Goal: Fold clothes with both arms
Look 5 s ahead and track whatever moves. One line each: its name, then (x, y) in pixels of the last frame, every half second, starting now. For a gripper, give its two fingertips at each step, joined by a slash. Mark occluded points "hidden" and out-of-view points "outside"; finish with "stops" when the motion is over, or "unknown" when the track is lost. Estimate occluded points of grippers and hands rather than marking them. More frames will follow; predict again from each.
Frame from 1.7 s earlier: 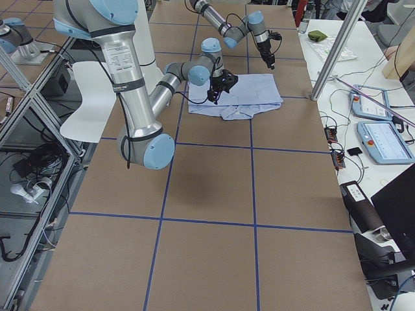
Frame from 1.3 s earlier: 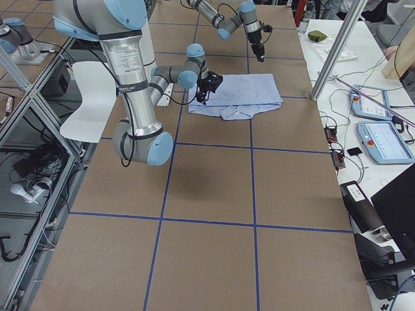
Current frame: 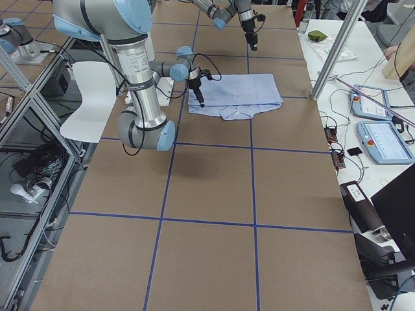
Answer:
robot's right gripper: (199, 100)/(203, 107) (198, 101)/(202, 108) (201, 103)/(204, 110) (203, 108)/(207, 115) (202, 110)/(206, 118) (200, 115)/(203, 123) (202, 105)/(199, 114) (202, 99)/(192, 109) (203, 102)/(191, 110) (202, 104)/(190, 112) (201, 105)/(190, 112)

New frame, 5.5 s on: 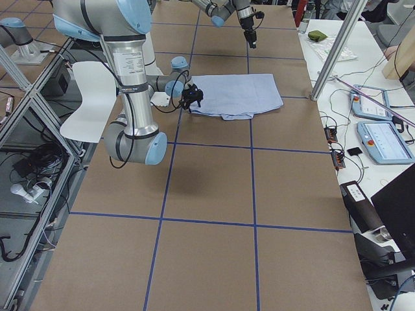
light blue shirt: (235, 95) (236, 95) (235, 96) (234, 96) (233, 97) (233, 97) (233, 96) (233, 96) (231, 95) (227, 93) (232, 94)
robot's left gripper: (252, 48)/(255, 49) (252, 48)/(255, 49) (251, 48)/(254, 48) (231, 58)/(234, 58) (202, 71)/(205, 71) (188, 77)/(191, 78) (185, 78)/(188, 79) (188, 78)/(188, 78) (188, 71)/(188, 71) (188, 58)/(188, 58) (212, 46)/(212, 46)
robot's right gripper: (200, 106)/(190, 112) (196, 110)/(194, 111) (195, 106)/(195, 107) (193, 106)/(193, 107) (191, 107)/(191, 107) (191, 106)/(191, 106) (191, 105)/(191, 106) (191, 105)/(191, 105) (189, 100)/(189, 100) (189, 86)/(189, 86) (211, 83)/(210, 83)

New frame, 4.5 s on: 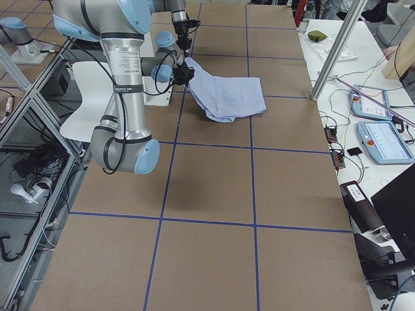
light blue shirt: (226, 93) (232, 94) (237, 96) (240, 95) (242, 94) stops
robot's left gripper: (188, 58)/(188, 58) (210, 46)/(210, 46) (232, 49)/(232, 49) (247, 59)/(247, 59) (256, 67)/(256, 67) (266, 62)/(271, 62) (266, 50)/(272, 53) (262, 32)/(262, 36) (256, 11)/(252, 16) (249, 1)/(245, 5) outside/(241, 2)
robot's right gripper: (189, 86)/(188, 86) (210, 83)/(209, 83) (231, 84)/(230, 84) (244, 89)/(243, 89) (258, 98)/(254, 100) (278, 98)/(267, 107) (284, 111)/(274, 122) (286, 140)/(282, 156) (268, 172)/(267, 191) (255, 186)/(252, 206) (249, 187)/(247, 208)

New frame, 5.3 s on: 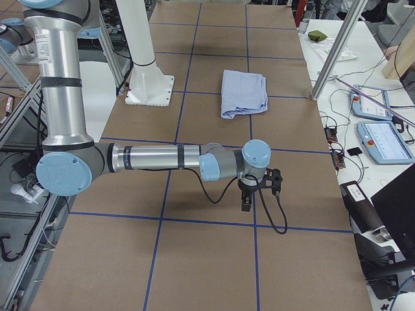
robot's right gripper: (246, 186)/(245, 207) (240, 192)/(239, 214) (237, 192)/(235, 214) (237, 190)/(236, 211) (235, 191)/(234, 212) (236, 190)/(236, 211) (237, 190)/(236, 212) (237, 190)/(236, 212) (233, 189)/(233, 211) (232, 192)/(233, 214) (231, 195)/(231, 217)

